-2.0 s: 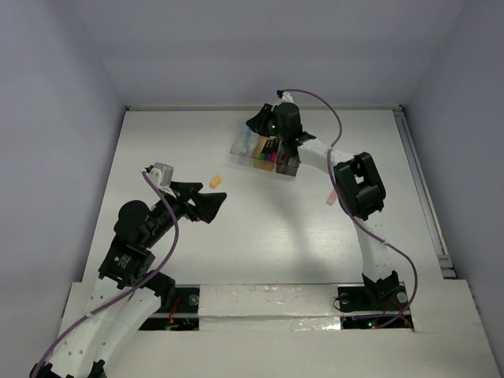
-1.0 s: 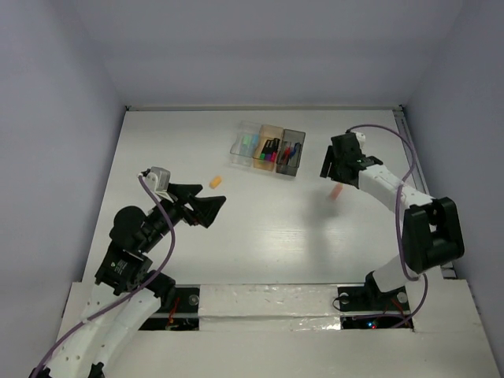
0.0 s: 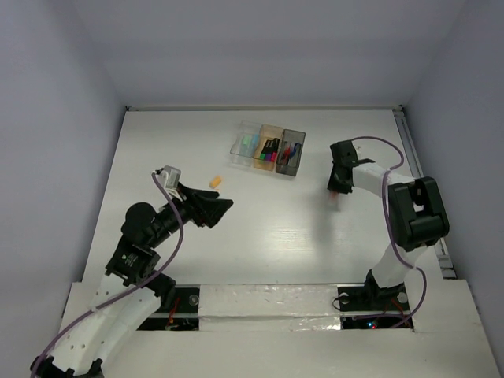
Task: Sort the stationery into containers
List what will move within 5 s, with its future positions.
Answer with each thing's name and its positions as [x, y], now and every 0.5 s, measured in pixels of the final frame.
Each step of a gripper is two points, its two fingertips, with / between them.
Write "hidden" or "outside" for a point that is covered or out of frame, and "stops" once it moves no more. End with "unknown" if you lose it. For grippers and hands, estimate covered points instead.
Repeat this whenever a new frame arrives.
orange highlighter: [335, 193] [287, 190] [254, 190] [248, 188] [239, 184] [207, 169] [183, 160] [184, 163] [186, 161] [187, 161] [190, 161]
robot's left gripper: [219, 193]/[232, 199] [246, 208]/[255, 211] [248, 202]/[258, 203] [248, 198]/[253, 199] [242, 196]/[245, 196] [209, 177]/[212, 177] [193, 172]/[196, 173] [190, 173]/[194, 173] [193, 171]/[197, 172] stops
robot's right gripper: [334, 189]/[338, 190] [286, 187]/[291, 187] [249, 191]/[254, 190] [242, 190]/[246, 189] [235, 190]/[243, 188] [239, 178]/[239, 178] [214, 194]/[228, 190] [202, 187]/[216, 183] [203, 182]/[216, 177] [207, 177]/[211, 175] [245, 213]/[248, 210]

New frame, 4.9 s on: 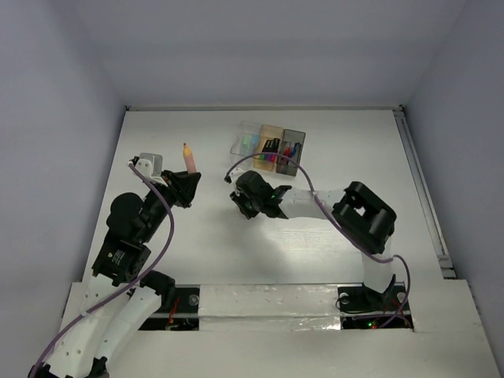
orange highlighter: [190, 161] [191, 161] [191, 161] [190, 161] [190, 161] [189, 161] [187, 161] [188, 161] [188, 161] [190, 162] [212, 177]
robot's left gripper: [195, 171]/[199, 172] [197, 171]/[200, 172] [197, 172]/[200, 172] [196, 172]/[200, 172] [195, 171]/[198, 172] [195, 171]/[198, 172] [194, 171]/[197, 171] [194, 171]/[197, 171] [194, 171]/[198, 171] [195, 172]/[199, 172] [215, 187]/[218, 188]
robot's right gripper: [242, 209]/[246, 206] [253, 223]/[265, 211] [234, 238]/[244, 228] [235, 230]/[247, 222] [243, 215]/[257, 209] [240, 206]/[258, 200] [240, 217]/[256, 212] [233, 208]/[249, 203] [239, 204]/[249, 201] [243, 202]/[248, 200] [252, 199]/[258, 198]

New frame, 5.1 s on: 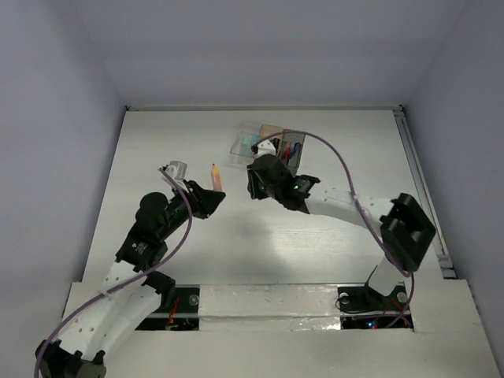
orange highlighter: [217, 180] [236, 191] [237, 187] [237, 187] [237, 187] [237, 187] [235, 186] [235, 184] [235, 187] [236, 187] [240, 187]
orange highlighter cap: hidden [245, 157] [238, 158] [235, 160] [234, 161] [234, 161] [232, 165] [233, 168] [235, 171] [237, 173] [242, 173]
robot's left gripper: [221, 192]/[224, 193] [238, 200]/[241, 201] [240, 199]/[243, 199] [240, 198]/[242, 199] [240, 199]/[243, 199] [240, 199]/[242, 199] [238, 197]/[241, 198] [237, 195]/[240, 196] [237, 198]/[240, 198] stops
robot's right gripper: [250, 186]/[255, 185] [242, 156]/[248, 155] [235, 156]/[240, 155] [231, 162]/[236, 161] [231, 161]/[237, 160] [231, 161]/[236, 160] [227, 167]/[232, 165] [229, 168]/[234, 167] [229, 175]/[234, 174] [231, 178]/[236, 176] [236, 180]/[241, 179]

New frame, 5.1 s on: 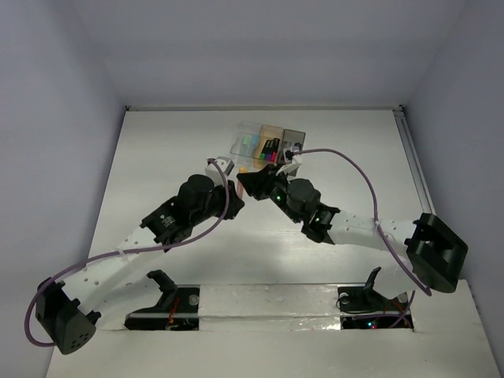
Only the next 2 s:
orange highlighter: [240, 187] [249, 185] [249, 143] stops
orange highlighter cap: [243, 173] [250, 166] [249, 127] [247, 129] [246, 132]
robot's left gripper: [239, 198]/[242, 199] [235, 181]/[245, 184] [199, 182]/[226, 189] [182, 178]/[211, 182] [181, 175]/[209, 179]
robot's right gripper: [236, 179]/[241, 178] [247, 164]/[252, 164] [247, 126]/[252, 127] [244, 123]/[249, 124] [244, 113]/[266, 114]

